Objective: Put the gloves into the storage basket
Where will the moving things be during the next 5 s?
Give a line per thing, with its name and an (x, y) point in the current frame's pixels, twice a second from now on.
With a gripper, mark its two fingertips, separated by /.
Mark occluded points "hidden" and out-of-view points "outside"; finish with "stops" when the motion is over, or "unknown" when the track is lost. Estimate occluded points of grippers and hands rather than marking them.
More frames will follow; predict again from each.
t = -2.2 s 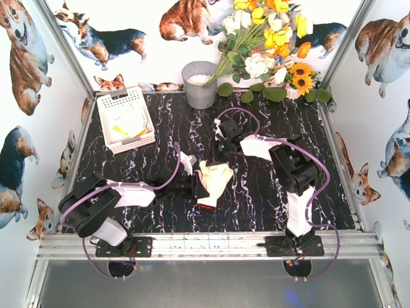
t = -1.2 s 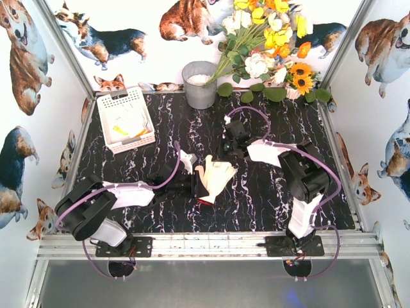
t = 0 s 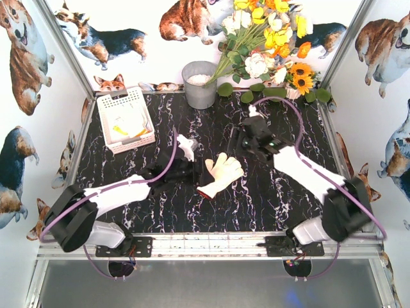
cream glove with red cuff: (222, 175) (222, 175) (222, 175) (221, 175) (220, 175) (217, 173) (213, 171) (210, 169) (207, 170) (206, 171) (205, 174)
robot's left gripper: (203, 177)/(213, 179) (186, 176)/(197, 173) (186, 176)/(197, 172) (186, 177)/(196, 174) (193, 183)/(201, 180) (202, 186)/(205, 184) (210, 188)/(211, 188) (206, 185)/(206, 185) (205, 182)/(205, 182) (205, 179)/(205, 179) (206, 183)/(206, 183)
robot's right gripper: (226, 149)/(239, 151) (220, 187)/(233, 193) (214, 191)/(222, 196) (209, 192)/(214, 195) (214, 194)/(214, 194) (214, 194)/(214, 194) (216, 194)/(216, 194) (214, 180)/(222, 186) (210, 179)/(216, 188) (206, 175)/(211, 184) (202, 171)/(206, 180)

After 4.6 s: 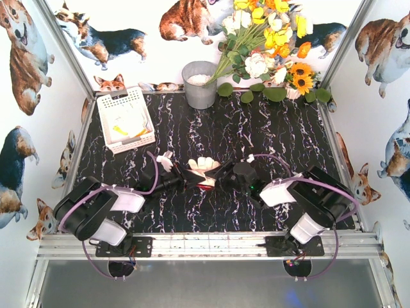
cream glove with red cuff: (205, 172) (205, 175) (204, 176) (204, 175) (202, 170) (202, 169) (202, 169) (190, 152) (167, 138) (159, 128) (150, 118)
robot's left gripper: (205, 180)/(205, 179) (207, 184)/(207, 183) (204, 187)/(209, 176) (206, 178)/(208, 166) (206, 164)/(208, 154) (207, 163)/(208, 156) (206, 161)/(206, 160) (198, 148)/(198, 147) (171, 132)/(171, 132) (162, 118)/(162, 118) (157, 113)/(158, 113)
robot's right gripper: (205, 174)/(210, 182) (202, 173)/(204, 177) (202, 173)/(202, 173) (201, 170)/(202, 171) (200, 170)/(200, 171) (201, 168)/(201, 168) (202, 166)/(202, 167) (194, 155)/(194, 155) (167, 139)/(173, 142) (171, 152)/(181, 154) (190, 156)/(201, 158)

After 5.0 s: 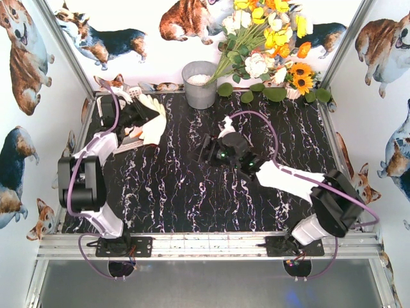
cream glove with red cuff: (151, 119) (140, 107) (136, 106) (136, 111) (136, 114) (132, 117) (129, 119) (128, 121) stops
robot's left gripper: (158, 113)/(158, 113) (146, 100)/(146, 99) (137, 96)/(137, 95) (138, 104)/(138, 104) (137, 106)/(137, 106) (128, 107)/(128, 107) (129, 114)/(130, 113) (119, 120)/(131, 112) (107, 119)/(121, 110) (105, 108)/(117, 102) (112, 122)/(125, 114)
robot's right gripper: (189, 156)/(200, 158) (204, 162)/(216, 164) (206, 161)/(219, 163) (208, 163)/(221, 166) (209, 163)/(222, 166) (210, 164)/(222, 167) (210, 164)/(222, 167) (209, 164)/(222, 167) (211, 165)/(223, 168) (215, 164)/(228, 166) (216, 164)/(229, 167)

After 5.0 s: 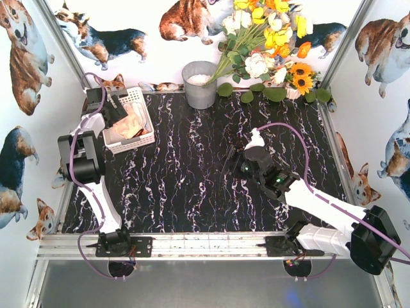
robot's left gripper: (112, 123)/(125, 115) (116, 120)/(128, 113) (125, 114)/(135, 110) (125, 115)/(137, 111) (116, 102)/(124, 99) (124, 111)/(129, 109) (130, 113)/(135, 112) (131, 110)/(141, 108) (112, 94)/(131, 91) (102, 159)/(123, 150) (110, 160)/(130, 154)
robot's right gripper: (216, 164)/(229, 166) (215, 165)/(228, 168) (213, 165)/(226, 168) (213, 165)/(225, 168) (212, 165)/(225, 168) (213, 164)/(225, 167) (213, 164)/(225, 167) (214, 164)/(227, 166) (244, 147)/(261, 150) (280, 155)/(300, 162) (279, 162)/(300, 166)

